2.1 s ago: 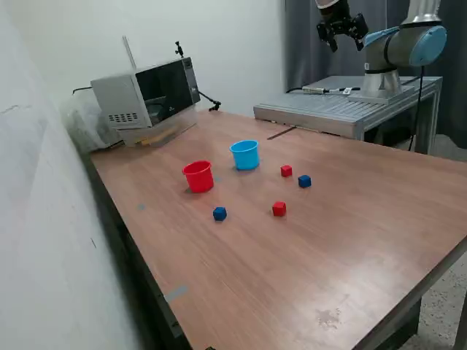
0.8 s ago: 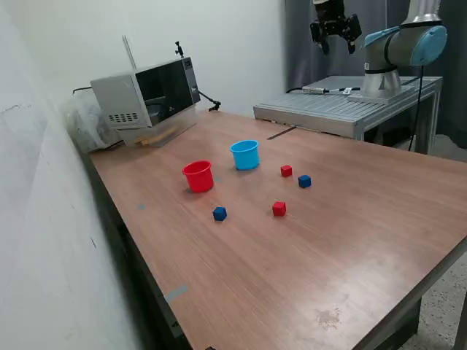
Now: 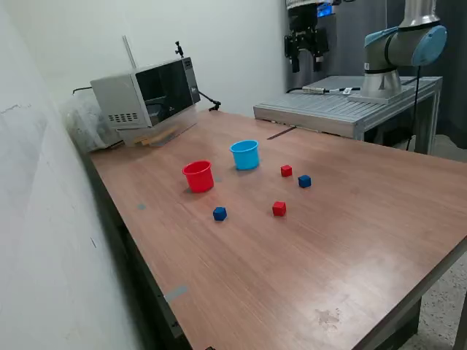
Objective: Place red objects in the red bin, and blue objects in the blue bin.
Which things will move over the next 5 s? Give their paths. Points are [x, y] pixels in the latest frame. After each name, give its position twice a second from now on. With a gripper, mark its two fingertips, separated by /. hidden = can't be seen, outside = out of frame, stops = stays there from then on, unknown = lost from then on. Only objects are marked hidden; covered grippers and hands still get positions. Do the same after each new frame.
red cube: [286, 171] [286, 171] [286, 171] [286, 171] [286, 171] [280, 166] [270, 158] [256, 149] [225, 133] [197, 133] [188, 144]
gripper: [297, 73]/[317, 72] [289, 106]/[303, 110] [291, 139]/[304, 146] [285, 156]/[301, 163] [282, 162]/[299, 169] [287, 169]/[294, 172] [278, 169]/[278, 169] [259, 150]/[259, 150] [227, 132]/[227, 132] [195, 133]/[195, 133] [187, 145]/[187, 145]

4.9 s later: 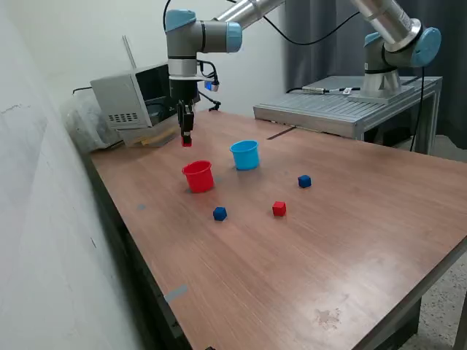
red cube: [187, 141] [192, 156] [193, 162] hidden hidden hidden hidden hidden hidden hidden hidden
red cube: [279, 209] [279, 209] [279, 209] [279, 209] [279, 209] [279, 209] [279, 209] [279, 209] [279, 209] [274, 201] [262, 183]
gripper: [186, 142]/[186, 142] [191, 156]/[191, 156] [193, 160]/[193, 160] [191, 136]/[199, 145] [206, 130]/[226, 135] [238, 156]/[268, 157] [252, 184]/[281, 185] [262, 198]/[293, 199] [264, 206]/[295, 208] [279, 214]/[279, 214] [267, 193]/[267, 193]

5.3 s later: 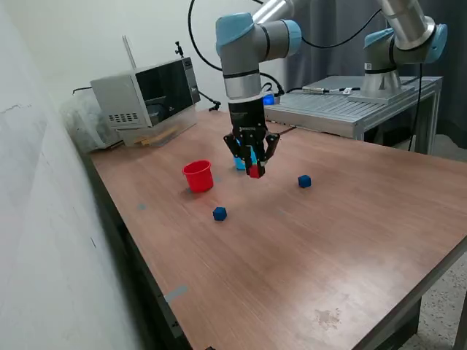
red cube: [255, 171] [222, 152] [195, 138] [192, 149] [190, 160] hidden hidden hidden hidden hidden hidden
gripper: [257, 175]/[257, 175] [219, 149]/[219, 149] [192, 139]/[192, 139] [186, 152]/[186, 152] [189, 162]/[189, 162] [184, 152]/[192, 160] [205, 142]/[216, 150] [247, 127]/[258, 134] [287, 134]/[303, 141] [293, 151]/[312, 156] [293, 167]/[312, 173]

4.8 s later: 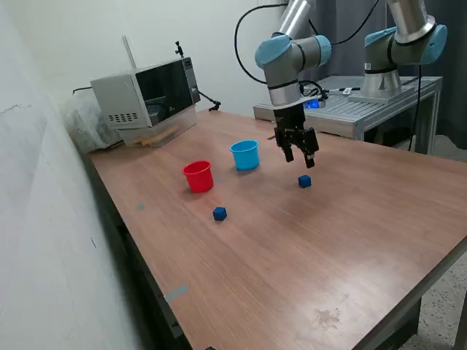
blue cube: [304, 181] [304, 181] [304, 181] [298, 168] [287, 147] [255, 130] [239, 127] [240, 134] hidden hidden hidden
gripper: [292, 162]/[311, 167] [295, 173]/[314, 180] [300, 180]/[309, 183] [302, 179]/[302, 179] [288, 149]/[288, 149] [256, 133]/[256, 133] [239, 130]/[239, 130] [240, 137]/[240, 137] [235, 130]/[242, 137] [230, 128]/[241, 134] [218, 127]/[237, 133]

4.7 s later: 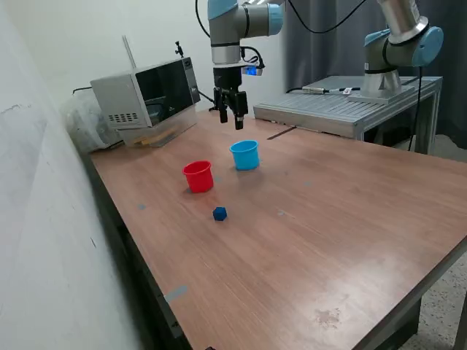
blue cube: [220, 214] [220, 214] [220, 214] [220, 214] [220, 214] [220, 214] [218, 202] [220, 187] [239, 153] [245, 132] [238, 130]
gripper: [225, 124]/[239, 130] [212, 138]/[234, 144] [196, 170]/[220, 176] [200, 196]/[225, 202] [206, 207]/[232, 214] [206, 209]/[232, 216] [219, 216]/[219, 216] [222, 188]/[222, 188] [253, 148]/[253, 148] [244, 134]/[244, 134] [241, 134]/[241, 134]

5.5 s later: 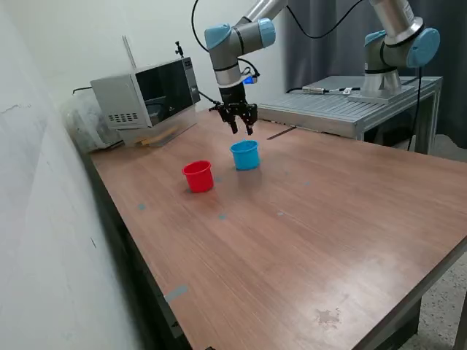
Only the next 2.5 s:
gripper: [244, 135]/[244, 135] [231, 129]/[251, 132] [251, 104]/[271, 108] [293, 59]/[314, 60] [323, 40]/[345, 40] [329, 35]/[352, 34]

